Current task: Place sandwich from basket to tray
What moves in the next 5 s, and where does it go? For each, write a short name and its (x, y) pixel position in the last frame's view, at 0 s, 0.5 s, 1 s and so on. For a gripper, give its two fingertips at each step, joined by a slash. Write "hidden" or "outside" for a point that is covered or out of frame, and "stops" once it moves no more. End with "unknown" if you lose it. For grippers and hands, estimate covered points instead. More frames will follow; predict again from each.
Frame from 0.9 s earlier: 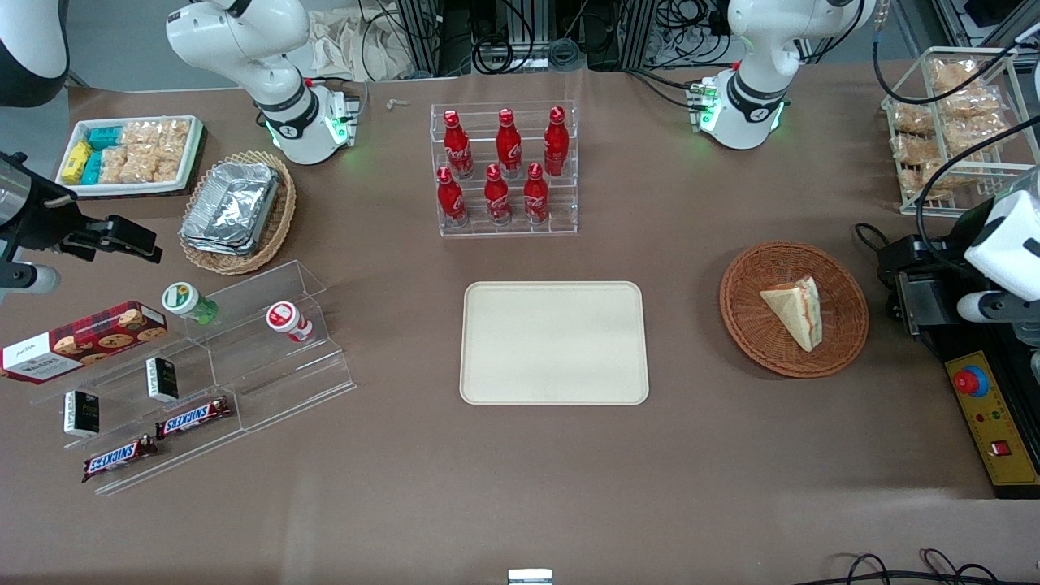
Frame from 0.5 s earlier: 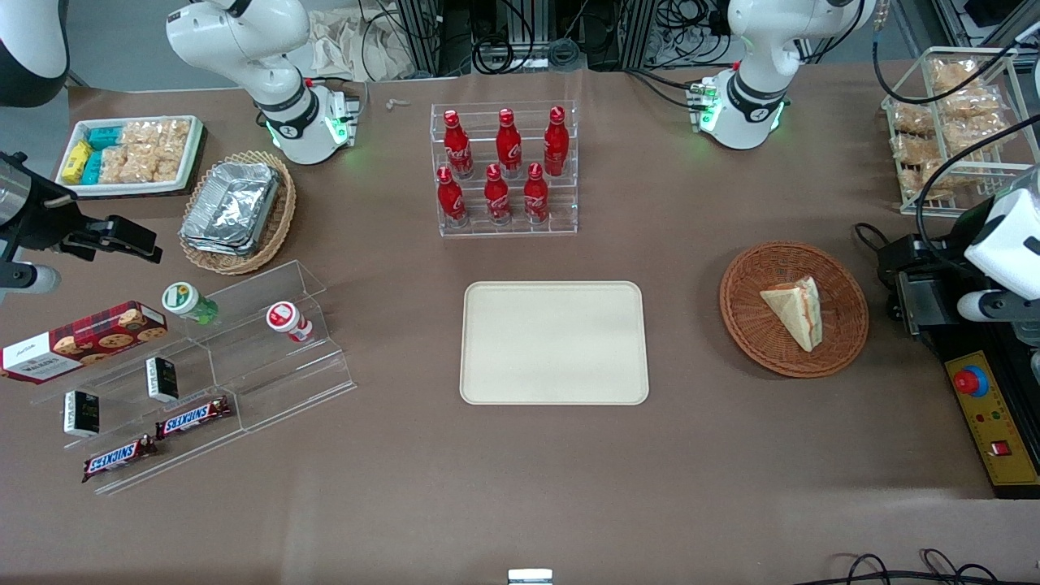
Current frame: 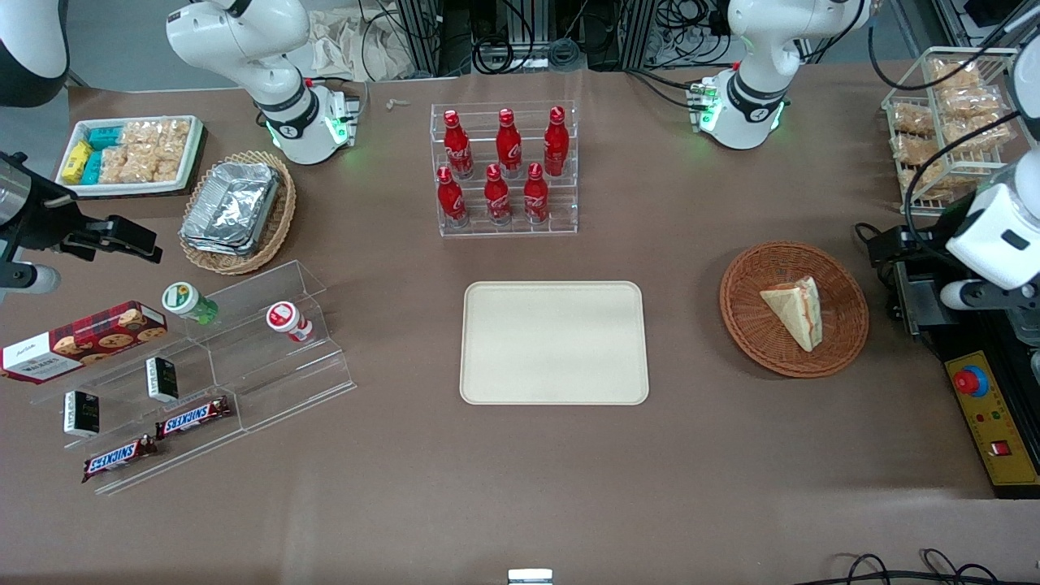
triangular sandwich: (796, 310) (796, 310) (796, 310) (796, 310) (796, 310) (796, 310) (797, 311) (806, 312) (830, 313) (793, 317) (726, 321)
gripper: (874, 262)/(943, 259) (833, 263)/(892, 260) (818, 284)/(868, 275) (790, 300)/(834, 289) (785, 304)/(827, 293) (784, 305)/(824, 293) (792, 302)/(807, 297) (808, 303)/(814, 301) (844, 298)/(850, 296) (803, 304)/(809, 303) (730, 307)/(736, 306)

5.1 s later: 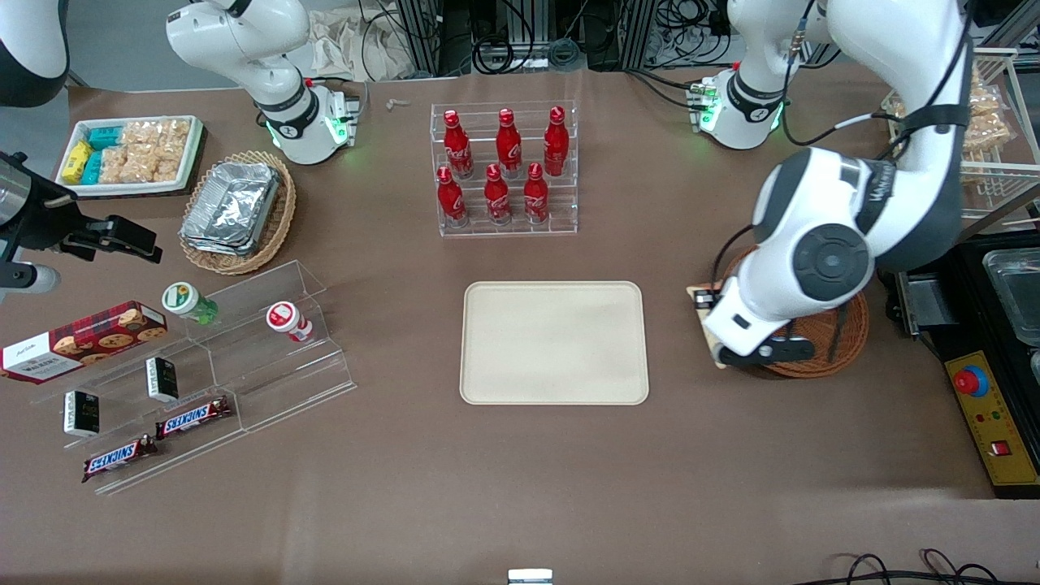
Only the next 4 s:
triangular sandwich: (717, 322) (685, 323) (638, 339) hidden (622, 349) stops
gripper: (720, 305)/(726, 304) (690, 308)/(695, 308) (645, 326)/(650, 327) (629, 335)/(634, 336) (618, 335)/(645, 337) (657, 344)/(706, 345) (767, 323)/(825, 323) (854, 307)/(918, 301) (873, 300)/(937, 291)

